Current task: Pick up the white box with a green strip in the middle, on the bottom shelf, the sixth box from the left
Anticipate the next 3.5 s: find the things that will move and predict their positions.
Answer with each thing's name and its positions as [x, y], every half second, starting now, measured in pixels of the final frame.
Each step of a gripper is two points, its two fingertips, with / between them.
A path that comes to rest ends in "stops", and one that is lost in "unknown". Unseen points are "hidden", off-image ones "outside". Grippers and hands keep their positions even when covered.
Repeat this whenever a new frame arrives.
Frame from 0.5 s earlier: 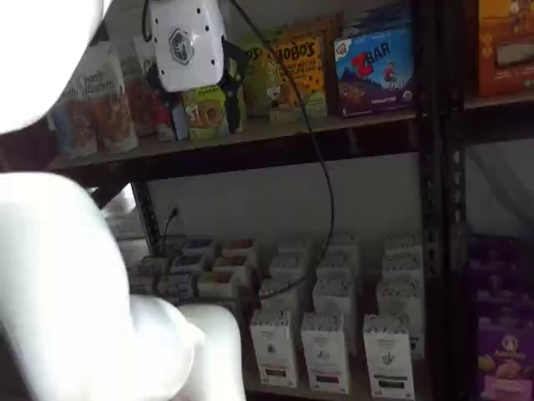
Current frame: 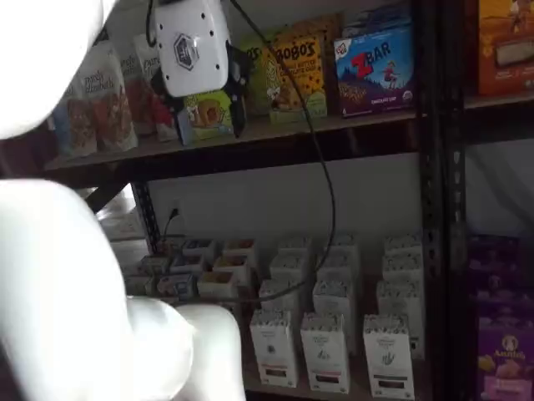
gripper: [188, 132]/[237, 125] [222, 174]/[268, 165] [246, 210]/[290, 202] [262, 242]/[304, 238] [276, 279]/[316, 278] [287, 299]/[325, 297] [289, 314]/[326, 314] [299, 318]/[335, 318]

